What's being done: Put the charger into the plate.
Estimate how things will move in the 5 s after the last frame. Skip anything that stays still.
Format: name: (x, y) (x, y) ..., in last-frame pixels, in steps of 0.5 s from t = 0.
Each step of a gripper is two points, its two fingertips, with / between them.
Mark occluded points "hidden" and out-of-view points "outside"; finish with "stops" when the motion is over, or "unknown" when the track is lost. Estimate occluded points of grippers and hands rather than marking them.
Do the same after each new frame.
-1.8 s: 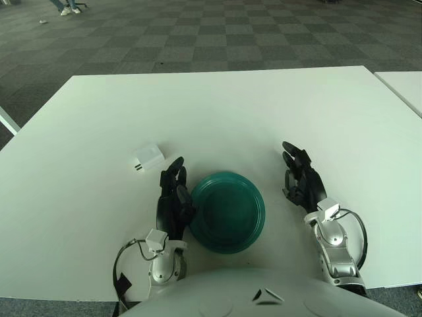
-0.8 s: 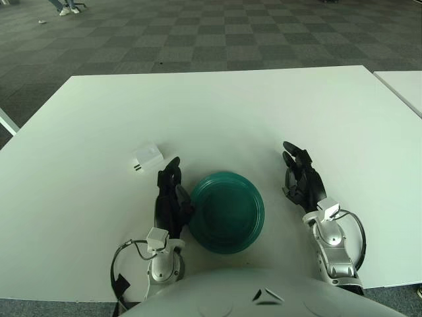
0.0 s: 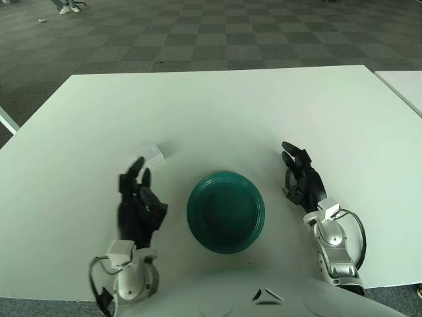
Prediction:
left gripper: (142, 188)/(142, 157) (127, 151)/(108, 117) (129, 132)/(104, 99) (140, 133)/(120, 105) (148, 139)/(133, 114) (156, 143)/(143, 120) (162, 145)/(150, 122) (169, 149)/(159, 125) (175, 157)/(165, 133) (173, 157)/(160, 135) (167, 154)/(153, 134)

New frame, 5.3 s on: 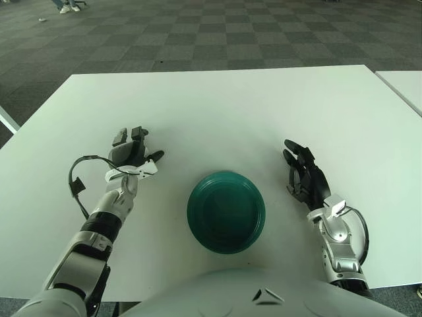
white charger: (142, 155) (138, 153) (134, 151) (134, 151) (134, 151) hidden hidden hidden hidden hidden hidden
left gripper: (164, 152)/(148, 133) (158, 147)/(146, 139) (148, 142)/(147, 145) (147, 142)/(148, 145) (151, 142)/(152, 144) (160, 142)/(161, 141) (169, 143)/(171, 139) (174, 145)/(175, 141) (178, 143)/(179, 140) (201, 152)/(204, 148) (225, 160)/(228, 157)
right gripper: (292, 167)/(285, 140) (294, 166)/(287, 141) (298, 165)/(291, 139) (300, 163)/(294, 138) (301, 162)/(294, 137) (301, 161)/(295, 137) (302, 160)/(296, 136) (301, 160)/(295, 137) (299, 160)/(293, 137) (298, 161)/(292, 138) (297, 162)/(291, 138)

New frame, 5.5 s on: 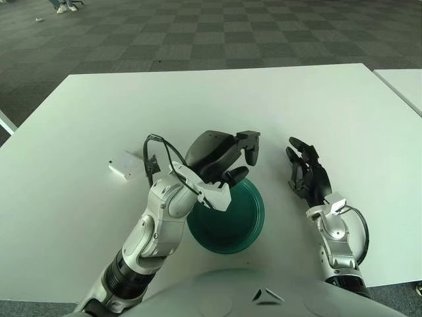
left gripper: (248, 169)/(252, 165) (252, 176)/(256, 172) (256, 183)/(260, 179) (235, 168)/(239, 165) (192, 140)/(195, 137) (165, 141)/(168, 138) (129, 150)/(128, 145) (115, 155)/(107, 142) (118, 154)/(103, 127) (121, 152)/(99, 112) (128, 151)/(104, 106)
right gripper: (295, 163)/(289, 138) (287, 167)/(280, 143) (278, 170)/(270, 149) (272, 173)/(264, 152) (272, 173)/(264, 153) (274, 172)/(266, 153) (276, 170)/(268, 150) (278, 167)/(269, 148) (279, 166)/(270, 147) (280, 164)/(271, 146) (280, 161)/(270, 145)

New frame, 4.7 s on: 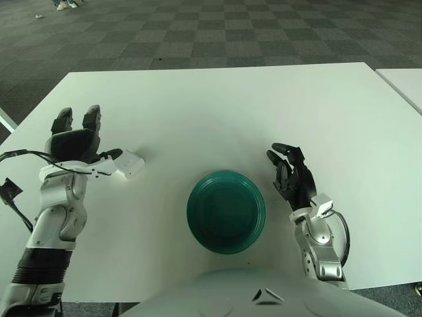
white charger: (126, 165) (126, 165) (126, 165) (126, 165) (126, 165) (126, 165) (126, 165) (127, 165) (129, 161) (128, 157) (130, 155)
left gripper: (122, 151)/(97, 106) (133, 150)/(109, 106) (144, 148)/(119, 110) (149, 147)/(125, 118) (152, 146)/(133, 124) (156, 151)/(137, 131) (158, 155)/(140, 136) (159, 154)/(140, 135) (155, 152)/(136, 134) (149, 148)/(129, 133) (150, 147)/(133, 132)
right gripper: (281, 163)/(272, 145) (291, 155)/(281, 139) (308, 145)/(297, 129) (309, 146)/(296, 130) (308, 141)/(296, 128) (308, 142)/(296, 129) (308, 143)/(295, 129) (308, 143)/(295, 129) (308, 142)/(295, 129) (309, 140)/(295, 128) (311, 140)/(297, 128)

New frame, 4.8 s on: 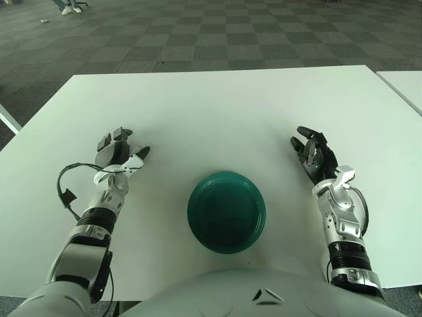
left gripper: (150, 147)/(132, 132) (151, 147)/(135, 133) (155, 146)/(140, 133) (150, 141)/(145, 138) (146, 139)/(148, 141) (145, 141)/(149, 141) (145, 142)/(150, 141) (146, 142)/(151, 141) (153, 150)/(150, 136) (159, 158)/(149, 131) (158, 164)/(147, 131)

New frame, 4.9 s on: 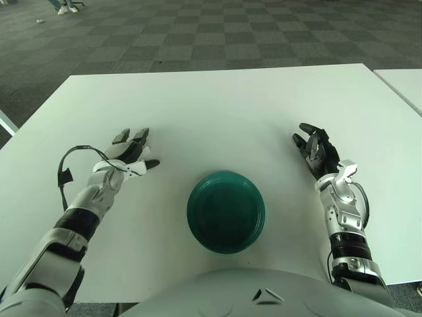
white charger: (136, 155) (131, 161) (123, 166) (122, 163) (115, 157) (113, 156) (112, 155) (112, 157) (113, 162) (123, 171) (133, 172)
left gripper: (160, 162)/(148, 129) (150, 174)/(143, 138) (139, 180)/(136, 147) (140, 168)/(135, 145) (130, 156)/(129, 144) (127, 154)/(127, 146) (125, 154)/(126, 148) (125, 160)/(127, 150) (127, 167)/(130, 153) (136, 173)/(141, 158) (148, 165)/(154, 154)
right gripper: (313, 136)/(299, 125) (313, 137)/(299, 125) (313, 136)/(299, 125) (315, 135)/(301, 124) (316, 132)/(302, 123) (316, 131)/(303, 122) (317, 129)/(303, 121) (318, 128)/(304, 120) (320, 128)/(305, 120) stops

